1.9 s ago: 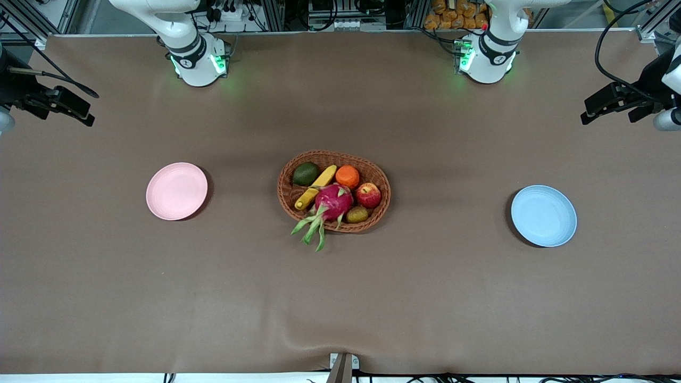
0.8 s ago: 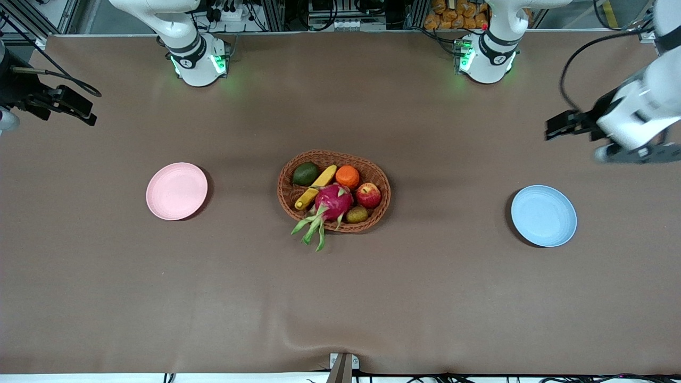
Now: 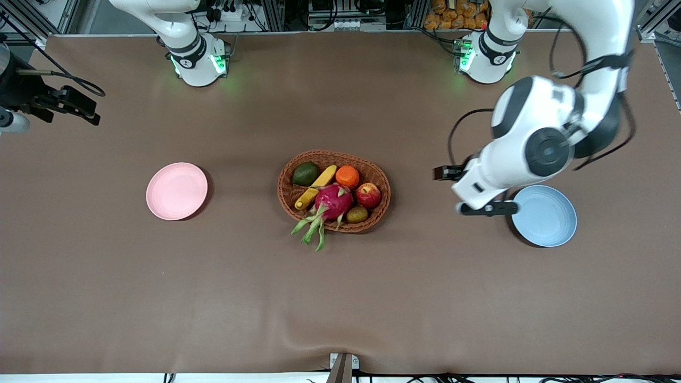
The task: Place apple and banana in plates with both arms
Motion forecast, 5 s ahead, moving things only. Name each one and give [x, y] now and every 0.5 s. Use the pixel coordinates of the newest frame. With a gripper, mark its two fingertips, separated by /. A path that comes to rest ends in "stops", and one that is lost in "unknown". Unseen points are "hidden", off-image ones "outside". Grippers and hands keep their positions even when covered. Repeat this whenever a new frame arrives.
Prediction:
red apple: [368, 195] [368, 195] hidden hidden hidden hidden hidden hidden [522, 187] [533, 192] [543, 198]
robot's left gripper: [440, 177]/[475, 176] [398, 190]/[428, 187] [359, 194]/[388, 190] [356, 200]/[384, 196] [355, 198]/[381, 195] [356, 197]/[378, 195] [364, 189]/[387, 186] [440, 191]/[466, 193] [515, 186]/[538, 190] [559, 185]/[577, 191] [546, 196]/[562, 202]
robot's right gripper: [55, 120]/[98, 122] [94, 138]/[133, 140] [150, 163]/[186, 171] [162, 171]/[196, 181] [166, 172]/[200, 182] [175, 168]/[208, 181] [181, 167]/[214, 180] [198, 169]/[229, 183] [224, 174]/[253, 190] [238, 178]/[266, 196] [256, 190]/[281, 208]

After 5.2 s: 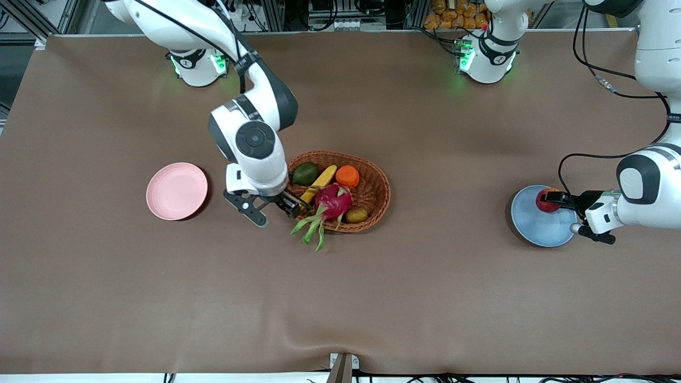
yellow banana: [316, 187] [316, 187] [316, 187] [316, 187] [316, 187] [316, 187] [316, 187] [316, 187] [318, 187] [313, 185] [289, 181]
robot's left gripper: [544, 199]/[560, 205] [540, 206]/[557, 211] [545, 212]/[569, 219] [558, 215]/[584, 223] [560, 207]/[589, 212] [561, 170]/[602, 173] [603, 106]/[650, 107] [626, 101]/[674, 97] [622, 109]/[669, 106] [612, 112]/[659, 110] [610, 115]/[656, 113]
robot's right gripper: [266, 195]/[289, 214] [279, 200]/[298, 216] [283, 200]/[299, 213] [286, 200]/[300, 211] [287, 201]/[300, 211] [291, 200]/[303, 209] [294, 200]/[303, 208] [295, 202]/[301, 206] [296, 203]/[300, 206] [288, 201]/[292, 204] [264, 199]/[269, 202]

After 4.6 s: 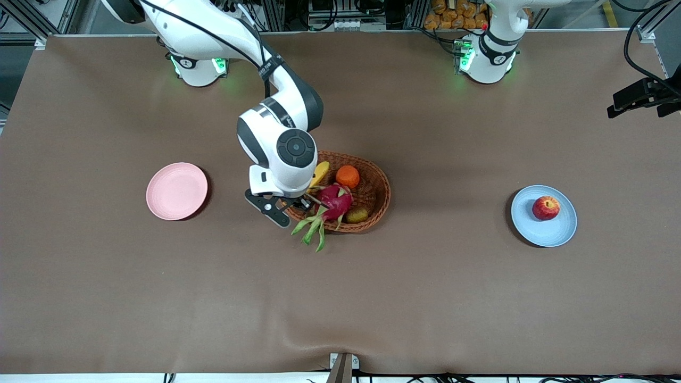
yellow banana: [312, 184] [280, 179] [235, 177] [194, 176] [153, 174] [170, 180] [179, 182] stops
robot's right gripper: [284, 199]/[289, 203] [254, 201]/[259, 204] [212, 202]/[218, 205] [158, 201]/[165, 202] [141, 207]/[147, 207] [158, 208]/[163, 208] [167, 207]/[172, 207] [151, 204]/[172, 204] [121, 185]/[157, 185] [103, 173]/[142, 173] [98, 175]/[139, 177]

